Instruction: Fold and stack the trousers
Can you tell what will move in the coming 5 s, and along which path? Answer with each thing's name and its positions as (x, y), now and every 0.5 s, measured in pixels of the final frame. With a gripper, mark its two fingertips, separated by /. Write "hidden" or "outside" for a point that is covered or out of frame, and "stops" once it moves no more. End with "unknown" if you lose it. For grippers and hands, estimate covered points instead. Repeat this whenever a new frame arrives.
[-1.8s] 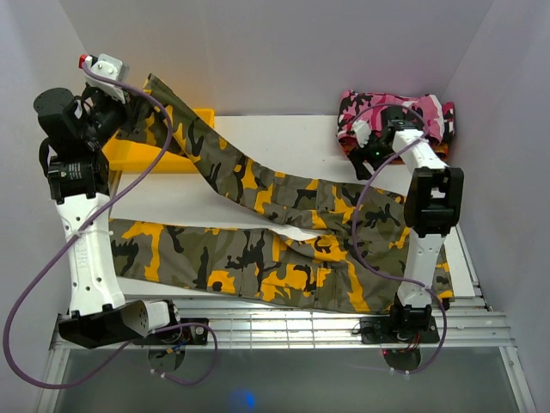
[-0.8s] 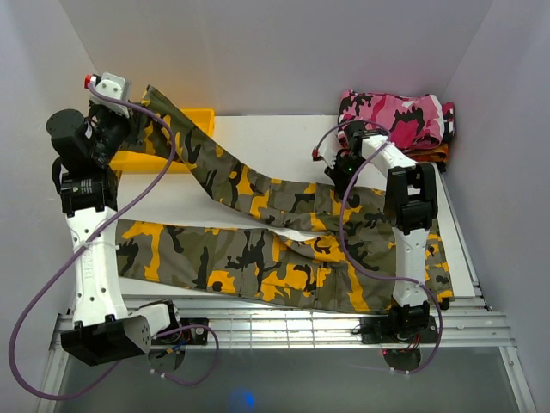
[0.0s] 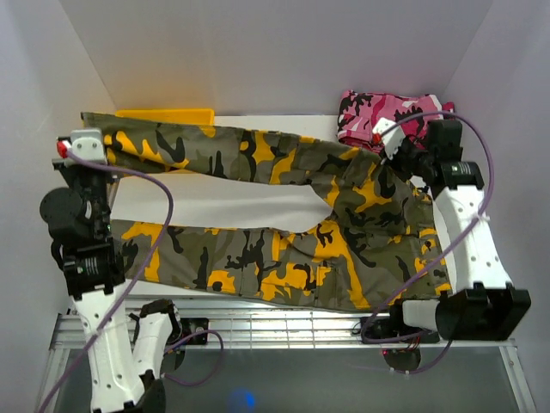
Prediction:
yellow and olive camouflage trousers: (292, 219) (297, 247) (294, 237) (294, 236) (289, 236) (285, 237) (285, 237) (282, 237) stops
robot's left gripper: (87, 136)/(87, 136) (110, 185)/(110, 185) (86, 187)/(112, 181) (112, 180)/(128, 178) (138, 202)/(144, 201) (146, 223)/(149, 223) (134, 193)/(143, 192) (129, 201)/(136, 199) (111, 179)/(127, 179) (132, 190)/(146, 194) (121, 167)/(133, 172)
robot's right gripper: (385, 161)/(385, 161) (369, 182)/(369, 182) (341, 178)/(353, 160) (373, 180)/(389, 164) (388, 233)/(402, 226) (413, 234)/(427, 228) (406, 230)/(420, 222) (389, 224)/(402, 213) (411, 165)/(431, 149) (406, 196)/(423, 182) (411, 183)/(426, 169)

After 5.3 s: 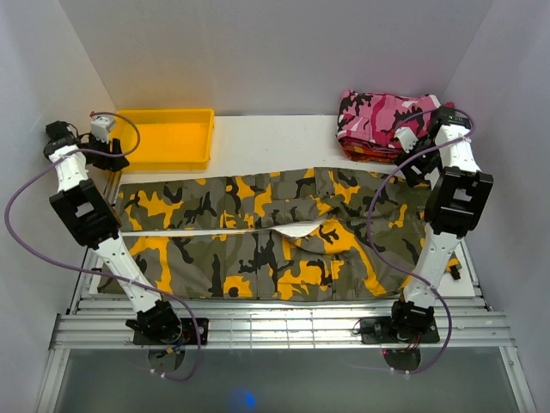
robot's left gripper: (117, 159)/(129, 163) (126, 178)/(138, 183) (123, 179)/(135, 184) (124, 183)/(135, 188) (124, 184)/(134, 191) (130, 188)/(131, 189) (130, 189)/(131, 190) (131, 187)/(132, 187) (120, 168)/(122, 169) (93, 187)/(95, 188) (85, 210)/(86, 210)
robot's right gripper: (410, 186)/(422, 173) (410, 182)/(421, 166) (411, 191)/(423, 176) (415, 188)/(428, 173) (415, 189)/(427, 173) (415, 186)/(427, 170) (406, 190)/(417, 175) (411, 181)/(411, 181) (425, 159)/(425, 159) (436, 176)/(436, 176) (449, 188)/(449, 188)

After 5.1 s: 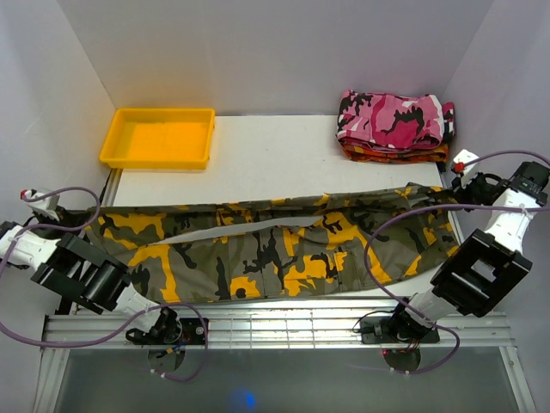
yellow and olive camouflage trousers: (280, 246) (292, 258) (288, 257) (284, 254) (292, 255) (292, 255) (292, 255) (293, 245) (294, 235) stops
robot's left gripper: (85, 211)/(86, 212) (92, 243)/(94, 243) (88, 241)/(90, 241) (52, 198)/(54, 199) (84, 269)/(84, 270) (110, 242)/(130, 261) (135, 257)/(149, 266) (133, 225)/(146, 226) (111, 177)/(134, 178) (145, 176)/(161, 178) (154, 197)/(165, 203)
robot's right gripper: (449, 191)/(449, 191) (458, 221)/(458, 221) (452, 241)/(452, 241) (454, 226)/(454, 226) (451, 267)/(451, 267) (468, 257)/(482, 234) (415, 267)/(424, 249) (418, 237)/(433, 227) (414, 216)/(427, 198) (405, 250)/(410, 232) (405, 254)/(410, 235)

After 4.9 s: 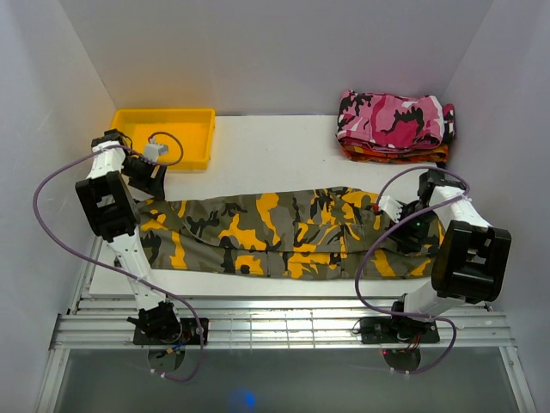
yellow and olive camouflage trousers: (294, 235) (294, 235) (294, 235) (294, 235) (294, 235) (293, 234) (288, 231) (289, 232) (294, 238) (306, 243) (305, 243)
robot's left gripper: (152, 192)/(165, 197) (162, 198)/(164, 200) (142, 198)/(142, 198) (147, 218)/(147, 218) (137, 208)/(137, 208) (125, 189)/(125, 189) (110, 167)/(110, 167) (102, 169)/(102, 169) (108, 194)/(108, 194) (117, 248)/(126, 255) (107, 245)/(119, 248)
robot's right gripper: (405, 252)/(410, 234) (407, 254)/(411, 236) (407, 253)/(411, 234) (402, 251)/(405, 228) (390, 254)/(391, 235) (392, 223)/(392, 223) (398, 199)/(398, 198) (403, 194)/(403, 194) (396, 237)/(396, 237) (396, 264)/(396, 264) (393, 267)/(393, 266)

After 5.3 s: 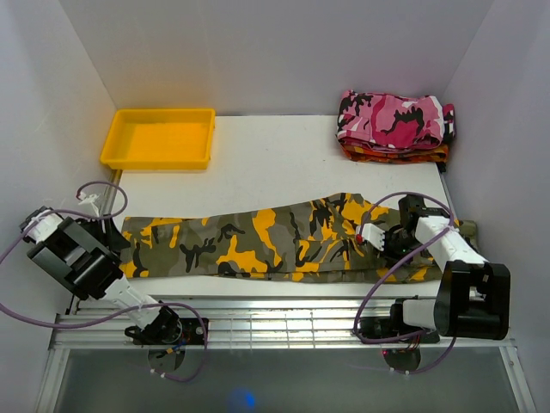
yellow and olive camouflage trousers: (304, 243) (303, 242) (296, 241) (297, 243) (294, 243) (291, 243) (287, 231) (287, 226) stops
robot's left gripper: (120, 244)/(130, 243) (132, 242)/(141, 238) (121, 218)/(121, 218) (118, 232)/(126, 230) (119, 204)/(134, 208) (192, 219)/(198, 224) (183, 206)/(189, 207) (226, 176)/(232, 187) (298, 242)/(299, 254) (307, 250)/(307, 250) (306, 243)/(306, 243)
robot's right gripper: (392, 264)/(392, 264) (392, 262)/(392, 262) (391, 262)/(391, 262) (382, 273)/(382, 265) (382, 241)/(386, 229) (397, 272)/(401, 262) (390, 265)/(396, 258) (387, 235)/(391, 222) (398, 258)/(400, 247) (399, 251)/(399, 251) (404, 231)/(404, 231)

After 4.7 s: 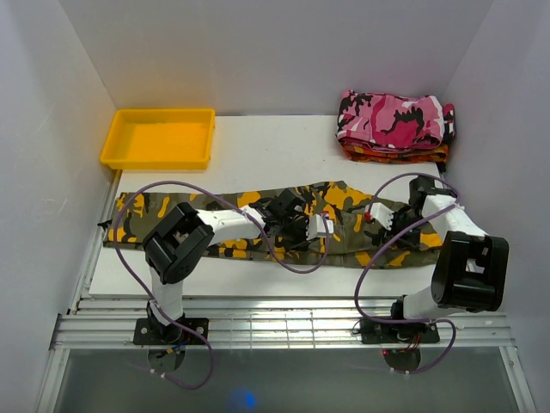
robot's left gripper: (307, 249)/(307, 249) (305, 245)/(305, 245) (297, 262)/(298, 271) (165, 185)/(189, 188) (120, 239)/(134, 222) (107, 246)/(116, 230) (98, 250)/(108, 233) (100, 243)/(109, 229) (108, 246)/(117, 229) (105, 242)/(112, 227) (116, 229)/(119, 220)
robot's right gripper: (400, 246)/(400, 246) (403, 242)/(403, 242) (399, 268)/(401, 257) (389, 241)/(398, 218) (379, 234)/(390, 216) stops

